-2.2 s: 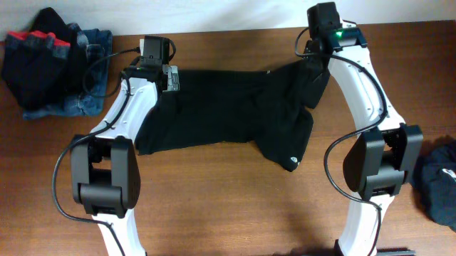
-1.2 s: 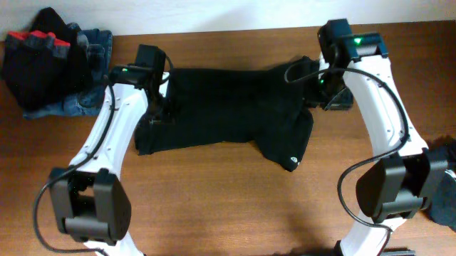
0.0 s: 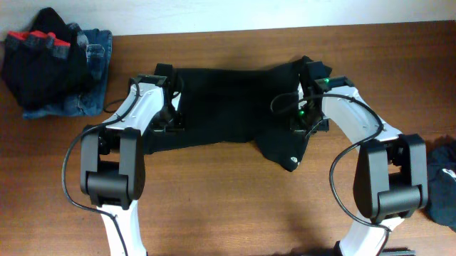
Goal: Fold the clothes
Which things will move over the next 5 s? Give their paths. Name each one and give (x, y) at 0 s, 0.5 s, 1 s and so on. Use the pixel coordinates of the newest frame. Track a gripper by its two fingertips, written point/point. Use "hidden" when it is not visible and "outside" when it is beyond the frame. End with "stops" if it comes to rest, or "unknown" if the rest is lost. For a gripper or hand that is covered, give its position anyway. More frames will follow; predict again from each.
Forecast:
black t-shirt: (238, 110) (238, 110) (238, 112) (240, 118) (242, 122) (242, 122) (242, 122) (242, 122) (242, 123) (246, 129) (253, 136)
robot's left gripper: (174, 132)/(174, 132) (174, 133)/(174, 133) (172, 145)/(172, 145) (169, 160)/(169, 160) (165, 166)/(165, 166) (164, 171)/(164, 171) (171, 141)/(173, 141) (174, 136)/(174, 136) (174, 139)/(174, 139) (173, 141)/(174, 141) (167, 146)/(167, 146)
robot's right gripper: (299, 131)/(299, 131) (299, 147)/(299, 147) (300, 150)/(300, 150) (313, 161)/(313, 161) (347, 178)/(348, 178) (352, 172)/(352, 172) (329, 143)/(329, 143) (292, 135)/(293, 135) (291, 143)/(291, 143) (300, 163)/(300, 163) (316, 173)/(316, 173)

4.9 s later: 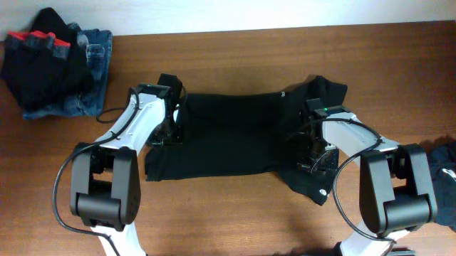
robot's left gripper: (167, 146)/(167, 146) (177, 158)/(177, 158) (176, 169)/(176, 169) (157, 172)/(158, 172) (146, 175)/(147, 175) (139, 136)/(172, 134) (158, 123)/(191, 125) (171, 126)/(187, 129) (171, 126)/(188, 128) (170, 129)/(191, 133) (173, 130)/(186, 132)
robot's right gripper: (315, 174)/(315, 174) (318, 173)/(318, 173) (318, 173)/(318, 173) (319, 173)/(319, 173) (320, 173)/(320, 173) (314, 169)/(343, 174) (298, 137)/(327, 144) (271, 136)/(298, 140) stops

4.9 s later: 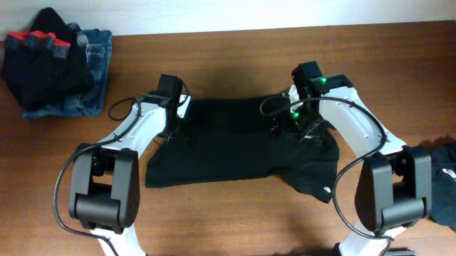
robot's left gripper: (173, 131)/(187, 133) (174, 124)/(178, 125) (174, 122)/(174, 122) (153, 107)/(153, 107) (128, 98)/(157, 102) (149, 114)/(180, 120) (183, 140)/(208, 146) (183, 160)/(205, 165) (189, 165)/(195, 166) (188, 169)/(194, 170) (180, 175)/(183, 175)
robot's right gripper: (271, 136)/(299, 140) (270, 147)/(300, 150) (272, 151)/(302, 154) (274, 151)/(304, 154) (274, 151)/(304, 154) (274, 147)/(303, 150) (280, 129)/(310, 135) (294, 115)/(325, 123) (316, 104)/(345, 113) (317, 115)/(332, 119) (332, 115)/(346, 118)

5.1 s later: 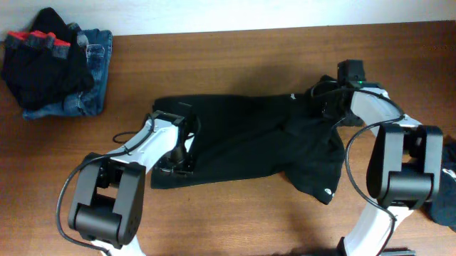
robot's left gripper: (177, 174)/(182, 175) (171, 158)/(187, 160) (174, 130)/(199, 132) (179, 128)/(203, 131) (169, 125)/(192, 127) (176, 129)/(183, 129) (178, 129)/(182, 130) (179, 131)/(179, 131) (173, 143)/(191, 145) (166, 152)/(197, 151) (165, 156)/(196, 147)
robot's right gripper: (330, 114)/(354, 120) (332, 113)/(365, 120) (318, 115)/(351, 122) (297, 140)/(327, 146) (296, 138)/(325, 144) (309, 139)/(313, 139) (313, 133)/(313, 133) (316, 115)/(317, 115) (319, 101)/(319, 101) (316, 102)/(316, 102) (315, 104)/(315, 104)

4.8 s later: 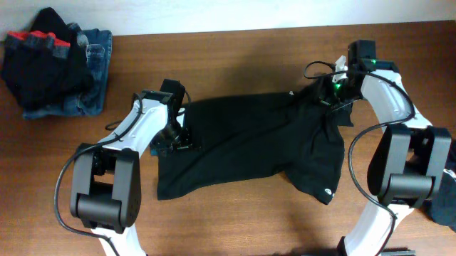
black t-shirt: (257, 139) (257, 139) (257, 139) (257, 139) (257, 139) (257, 137) (258, 125) (256, 121) stops
robot's left gripper: (167, 154)/(198, 149) (165, 155)/(195, 144) (166, 153)/(196, 141) (165, 156)/(193, 142) (175, 148)/(183, 144) (176, 145)/(177, 145) (164, 100)/(164, 100) (144, 102)/(168, 95) (144, 124)/(175, 115) (149, 149)/(179, 141) (149, 147)/(179, 142)
robot's right gripper: (315, 103)/(315, 103) (315, 104)/(315, 104) (315, 105)/(315, 105) (315, 105)/(315, 106) (315, 106)/(315, 106) (315, 105)/(315, 105) (320, 78)/(321, 78) (322, 78)/(323, 78) (323, 76)/(323, 76) (310, 73)/(335, 83) (324, 103)/(334, 107)

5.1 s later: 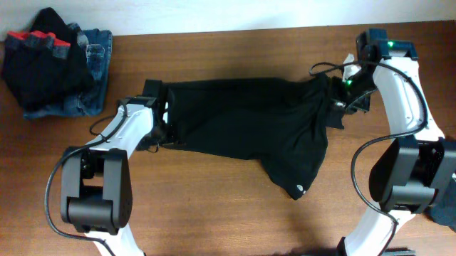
black t-shirt: (254, 122) (254, 122) (254, 122) (254, 123) (255, 124) (257, 126) (264, 129) stops
robot's left gripper: (151, 145)/(181, 141) (156, 134)/(184, 134) (167, 129)/(175, 130) (167, 135)/(174, 135) (164, 142)/(164, 142) (160, 158)/(161, 158) (156, 166)/(160, 166) (158, 162)/(161, 162) (155, 165)/(157, 165) (181, 134)/(184, 134) (183, 144)/(185, 144)
robot's right gripper: (327, 111)/(330, 112) (304, 141)/(304, 141) (301, 150)/(302, 150) (302, 157)/(302, 157) (302, 158)/(303, 158) (316, 157)/(316, 157) (335, 160)/(335, 160) stops

